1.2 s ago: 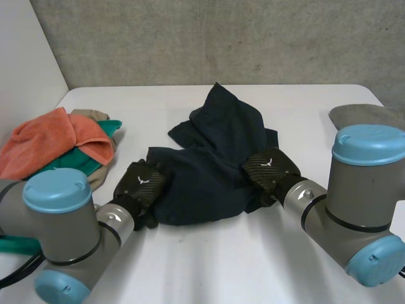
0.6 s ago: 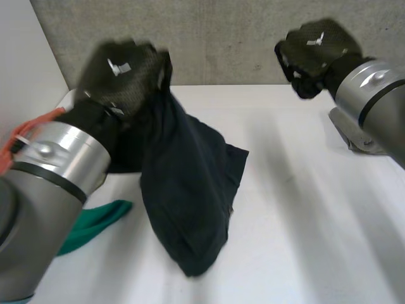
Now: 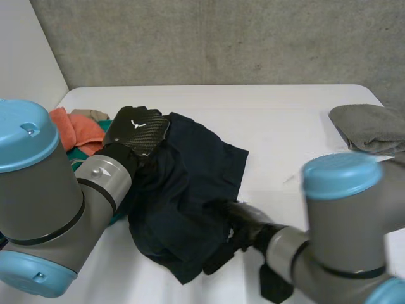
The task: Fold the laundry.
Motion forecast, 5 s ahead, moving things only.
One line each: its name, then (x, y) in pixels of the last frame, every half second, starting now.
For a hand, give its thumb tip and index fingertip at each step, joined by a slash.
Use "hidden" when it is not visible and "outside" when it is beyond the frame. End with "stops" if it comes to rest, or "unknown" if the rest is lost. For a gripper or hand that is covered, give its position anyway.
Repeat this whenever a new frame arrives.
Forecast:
dark navy garment: (184, 196) (208, 151) (221, 155) (229, 180) (228, 179) (225, 172) (221, 142) (221, 119) (220, 132) (235, 215) (220, 73)
left robot hand: (158, 158)/(167, 134) (155, 138)/(160, 115) (160, 161)/(164, 139) (166, 200)/(172, 179) (169, 212)/(173, 191) (159, 187)/(163, 168) (143, 112)/(149, 93) (154, 85)/(160, 65) (170, 162)/(177, 141) (162, 283)/(174, 261) outside
right robot hand: (208, 270)/(208, 208) (260, 135)/(256, 109) (297, 140)/(281, 108) (319, 199)/(289, 149) (292, 237)/(274, 191) (292, 182)/(282, 164) (304, 113)/(293, 98) (287, 95)/(278, 79) (271, 147)/(263, 130) (308, 249)/(296, 233) outside

